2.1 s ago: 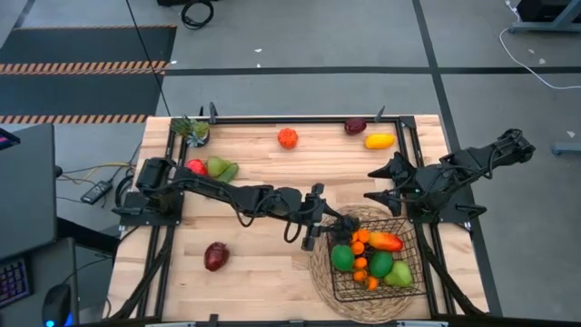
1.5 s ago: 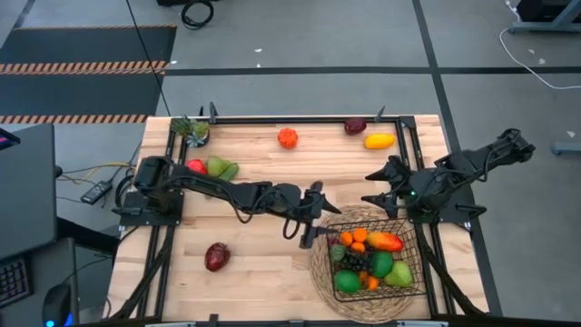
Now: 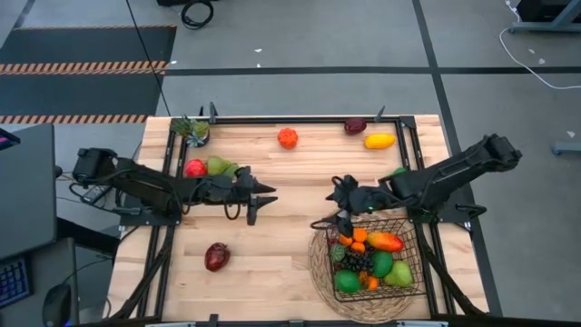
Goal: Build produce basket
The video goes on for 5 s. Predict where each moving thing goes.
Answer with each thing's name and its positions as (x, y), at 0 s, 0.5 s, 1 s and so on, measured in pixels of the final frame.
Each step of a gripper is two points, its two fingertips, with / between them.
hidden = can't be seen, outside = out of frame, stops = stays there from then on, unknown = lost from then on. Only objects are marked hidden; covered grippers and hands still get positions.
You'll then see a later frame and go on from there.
robot's left gripper: (276, 191)/(277, 198) (271, 192)/(273, 199) (265, 150)/(268, 157) (256, 129)/(260, 135) (252, 123)/(255, 129) (253, 128)/(256, 135) (256, 135)/(259, 141) stops
robot's right gripper: (323, 219)/(326, 199) (307, 182)/(315, 164) (286, 159)/(294, 143) (285, 148)/(296, 134) (282, 136)/(295, 125) (280, 143)/(293, 131) (284, 141)/(297, 131) (283, 140)/(296, 131) (282, 145)/(295, 134) (283, 145)/(292, 135) (288, 158)/(296, 146)

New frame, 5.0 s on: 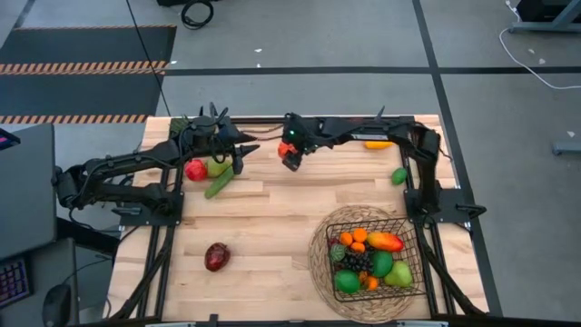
small orange pumpkin: (288, 149) (321, 179) (354, 210) (372, 229) (377, 240) (377, 246) stops
robot's left gripper: (257, 139)/(260, 146) (257, 139)/(260, 146) (259, 143)/(261, 150) (259, 143)/(261, 150) (260, 146)/(262, 153) (261, 148)/(263, 155) (261, 148)/(263, 155) (261, 148)/(262, 155) (258, 133)/(260, 140) (254, 121)/(256, 128) (249, 114)/(253, 122)
robot's right gripper: (288, 158)/(296, 146) (324, 187)/(333, 173) (362, 217)/(374, 203) (379, 243)/(392, 228) (376, 240)/(391, 221) (358, 204)/(372, 186) (364, 157)/(378, 141) (378, 139)/(392, 125) (386, 172)/(402, 162) (393, 179)/(410, 169) (386, 182)/(405, 176)

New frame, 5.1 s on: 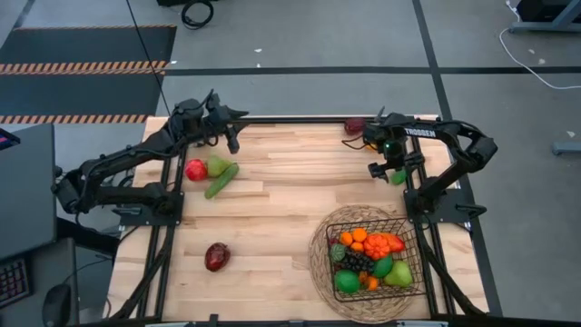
small green lime: (399, 176) (395, 177) (394, 177) (389, 177) (369, 165) (375, 215) hidden (400, 238) stops
robot's left gripper: (249, 113)/(252, 120) (249, 114)/(252, 121) (250, 116)/(253, 124) (253, 126)/(256, 133) (265, 148)/(267, 154) (267, 156)/(269, 162) (270, 164)/(271, 171) stops
robot's right gripper: (388, 182)/(408, 177) (386, 182)/(405, 179) (387, 180)/(401, 176) (384, 181)/(394, 176) (362, 170)/(370, 163) (369, 219)/(377, 208) (385, 244)/(394, 232) (375, 237)/(387, 220) (356, 181)/(367, 167) (362, 153)/(370, 139) (379, 139)/(384, 124)

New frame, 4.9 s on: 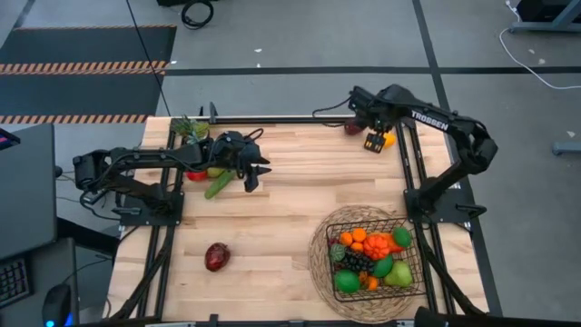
robot's right gripper: (377, 140)/(383, 125) (380, 145)/(387, 133) (382, 147)/(386, 134) (383, 153)/(386, 140) (380, 151)/(385, 138) (374, 150)/(380, 137) (375, 150)/(381, 137) (372, 165)/(376, 157) (376, 156)/(380, 147) (378, 140)/(383, 126) (372, 135)/(387, 122)

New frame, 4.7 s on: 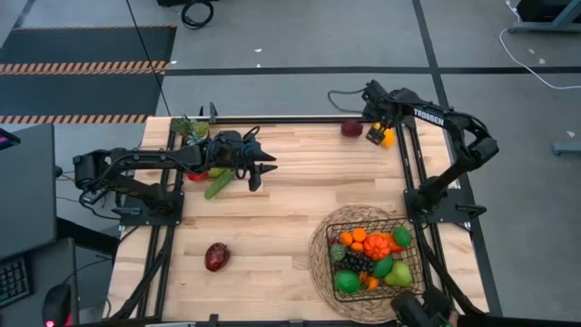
robot's right gripper: (377, 135)/(389, 119) (372, 133)/(387, 121) (372, 135)/(387, 124) (372, 144)/(389, 137) (374, 141)/(390, 134) (373, 144)/(388, 134) (377, 134)/(389, 120) (380, 135)/(390, 120) (378, 135)/(387, 120) (380, 136)/(391, 122) (382, 136)/(392, 122)

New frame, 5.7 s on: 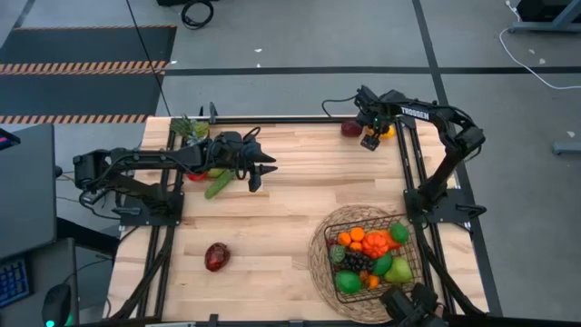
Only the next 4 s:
yellow mango: (379, 130) (379, 131) (379, 131) (378, 135) (378, 137) (376, 140) (373, 180) (373, 216) (375, 232)
robot's left gripper: (276, 161)/(277, 168) (276, 161)/(277, 168) (276, 161)/(277, 168) (276, 161)/(277, 168) (276, 161)/(277, 168) (276, 161)/(277, 168) (277, 166)/(278, 173) (279, 214)/(275, 222) (286, 218)/(282, 227)
robot's right gripper: (373, 143)/(382, 128) (371, 138)/(381, 125) (376, 139)/(387, 125) (377, 142)/(384, 132) (379, 143)/(386, 134) (374, 147)/(382, 138) (370, 181)/(377, 169) (392, 238)/(399, 226) (393, 251)/(402, 234)

